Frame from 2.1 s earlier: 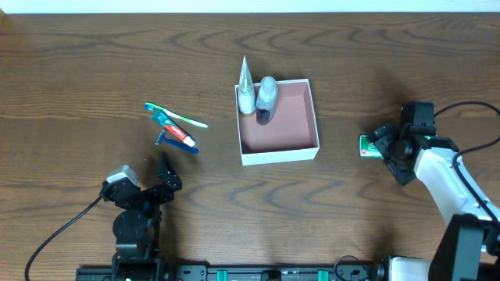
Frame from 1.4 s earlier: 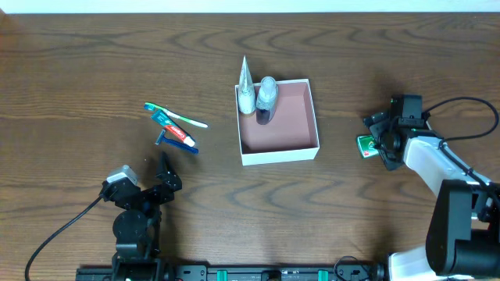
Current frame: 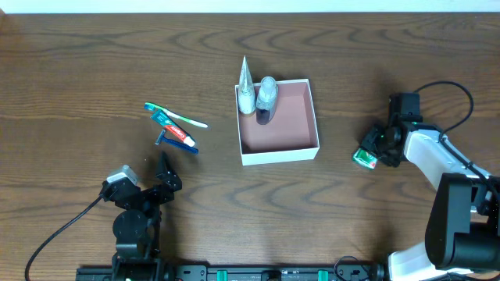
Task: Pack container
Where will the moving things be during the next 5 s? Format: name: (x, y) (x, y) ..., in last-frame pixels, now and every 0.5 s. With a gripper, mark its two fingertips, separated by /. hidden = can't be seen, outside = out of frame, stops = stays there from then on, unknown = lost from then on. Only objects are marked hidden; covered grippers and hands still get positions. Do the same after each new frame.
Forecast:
green soap box: (368, 153) (346, 141) (339, 126) (288, 128) (266, 128) (257, 134) (252, 137) stops
robot's right gripper: (365, 145)/(377, 154) (337, 139)/(347, 144) (334, 120)/(345, 122) (280, 128)/(291, 120) (258, 125)/(269, 115) (255, 134)/(262, 121) (243, 146)/(246, 131) (245, 142)/(248, 128) (246, 143)/(251, 123) (246, 142)/(251, 122) (243, 134)/(250, 112)

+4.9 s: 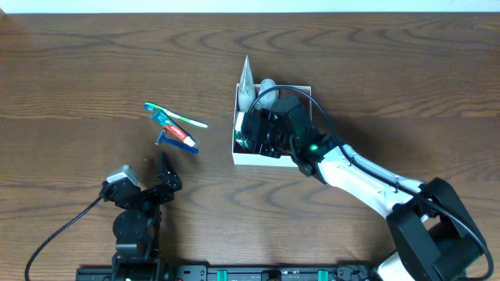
robot's right gripper: (245, 139)/(251, 118) (241, 128)/(250, 106) (240, 129)/(249, 110) (244, 119)/(244, 119) (240, 124)/(240, 124) (240, 126)/(240, 126) stops

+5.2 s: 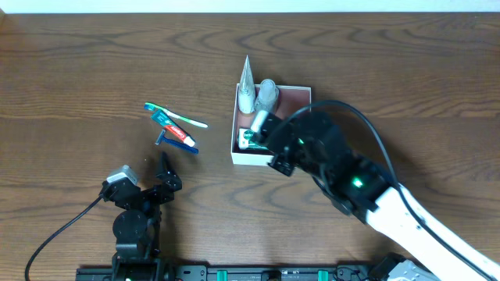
robot's left gripper: (130, 159)/(166, 149) (130, 159)/(166, 149) (130, 159)/(166, 149) (134, 157)/(170, 149) (132, 136)/(170, 125) (158, 116)/(192, 104) (170, 124)/(201, 110) (177, 130)/(202, 116) (175, 127)/(196, 115) (174, 122)/(192, 112) (175, 123)/(191, 115)
robot's right gripper: (254, 131)/(255, 131) (367, 123)/(379, 124) (411, 110)/(448, 133) (407, 112)/(444, 134) stops

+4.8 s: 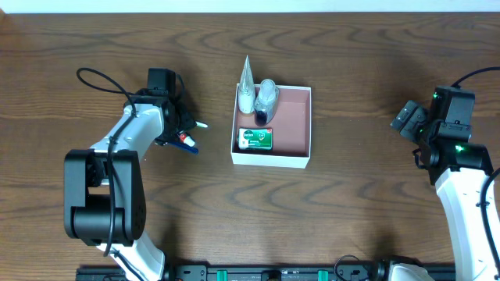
small toothpaste tube: (173, 128) (173, 129) (173, 131) (174, 133) (170, 113) (202, 111) (243, 112) (284, 114) hidden hidden (298, 133)
green and white toothbrush: (176, 116) (176, 116) (178, 112) (181, 106) stops
robot's left gripper: (175, 122)/(192, 113) (176, 127)/(191, 119) (176, 123)/(185, 119) (177, 128)/(184, 124) (170, 103)/(174, 101) (233, 105)/(237, 106) (289, 114)/(294, 116) (298, 113)/(303, 114) (290, 117)/(301, 120) (291, 105)/(307, 109) (209, 108)/(228, 106)

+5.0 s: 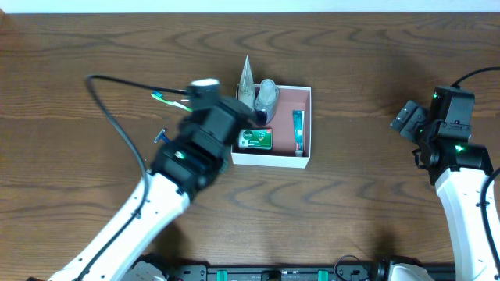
blue razor: (172, 147) (172, 147) (172, 147) (172, 147) (172, 147) (181, 133) (201, 101) (259, 99) (298, 113) (298, 116) hidden
robot's left gripper: (209, 108)/(228, 106) (171, 123)/(184, 114) (179, 146)/(191, 138) (179, 155)/(190, 146) (185, 149)/(186, 148) (189, 139)/(190, 139) (190, 102)/(192, 101) (272, 107)/(273, 107) (308, 124)/(309, 125) (310, 125)/(312, 125) (305, 121)/(318, 126)

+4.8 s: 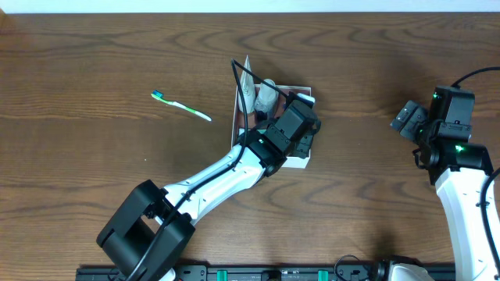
green and white toothbrush: (181, 106) (181, 106) (181, 106) (181, 106) (181, 106) (181, 106) (180, 109) (178, 113) (175, 116) (175, 115) (171, 105)
robot's left gripper: (305, 121)/(318, 127) (301, 113)/(315, 119) (190, 82)/(215, 78) (176, 78)/(195, 68) (183, 94)/(197, 81) (186, 104)/(201, 92) (187, 113)/(201, 101) (185, 120)/(200, 109) (193, 118)/(198, 114) (196, 119)/(199, 118) (191, 110)/(191, 109)

